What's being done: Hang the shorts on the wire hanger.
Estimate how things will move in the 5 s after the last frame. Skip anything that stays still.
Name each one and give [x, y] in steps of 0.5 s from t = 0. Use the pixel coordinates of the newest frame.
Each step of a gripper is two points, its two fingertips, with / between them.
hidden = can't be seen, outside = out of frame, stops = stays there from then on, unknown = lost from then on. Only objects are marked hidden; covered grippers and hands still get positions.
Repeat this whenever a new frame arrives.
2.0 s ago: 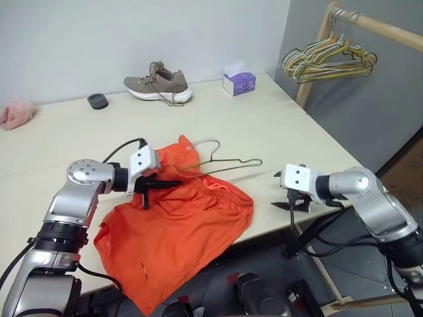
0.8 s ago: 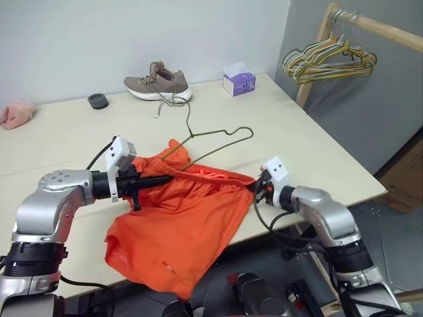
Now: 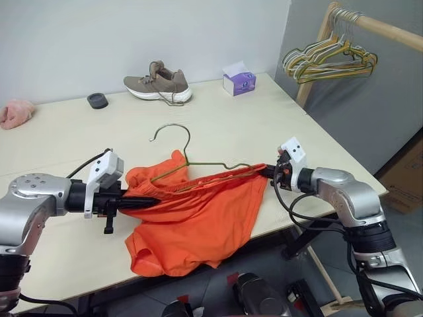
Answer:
orange shorts: [190, 215] [193, 215] [192, 216] [192, 217] [192, 218] [198, 214] [210, 210] [208, 213] [210, 213] [218, 210] [238, 203]
olive green wire hanger: [192, 170] [190, 166] [188, 166] [194, 170] [197, 181] [201, 186] [211, 184] [212, 190] [214, 192] [221, 187] [250, 172]
left gripper: [161, 201]/[160, 199] [160, 196]/[159, 193] [161, 201]/[160, 198] [165, 206]/[164, 203] [164, 210]/[162, 208] [170, 210]/[168, 208] [187, 208]/[186, 206] [186, 213]/[185, 211] [187, 213]/[186, 211] [187, 208]/[183, 200] [191, 195]/[180, 171]
right gripper: [256, 172]/[258, 169] [258, 174]/[260, 171] [258, 183]/[260, 180] [260, 187]/[262, 184] [260, 189]/[261, 186] [254, 186]/[256, 182] [248, 188]/[253, 174] [255, 200]/[262, 176] [248, 199]/[251, 182] [255, 192]/[256, 188] [280, 190]/[281, 186]

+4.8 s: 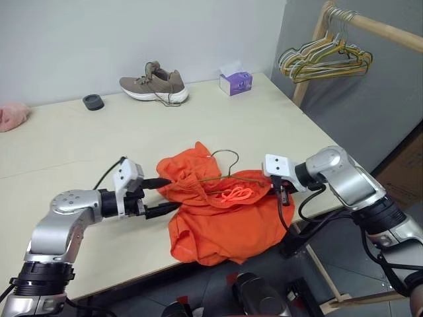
orange shorts: [223, 207] [268, 197] [328, 170] [380, 135] [383, 135] [382, 133] [383, 135] [382, 138] [382, 142] [385, 146] [389, 149]
olive green wire hanger: [229, 180] [292, 155] [365, 131] [422, 100] hidden hidden hidden hidden hidden hidden hidden
left gripper: [182, 204]/[172, 182] [208, 176]/[198, 151] [240, 163]/[226, 133] [268, 153]/[251, 117] [272, 153]/[253, 116] [276, 155]/[258, 117] [281, 156]/[263, 116] [287, 153]/[269, 113] [293, 148]/[273, 109] [292, 147]/[273, 109] [270, 144]/[245, 113]
right gripper: [264, 191]/[264, 187] [312, 189]/[314, 186] [365, 177]/[367, 174] [413, 151]/[415, 147] [401, 135]/[403, 132] [390, 137]/[392, 133] [395, 137]/[397, 133] [388, 138]/[390, 135] [383, 139]/[387, 132] [387, 133]/[403, 109] [362, 128]/[391, 94]

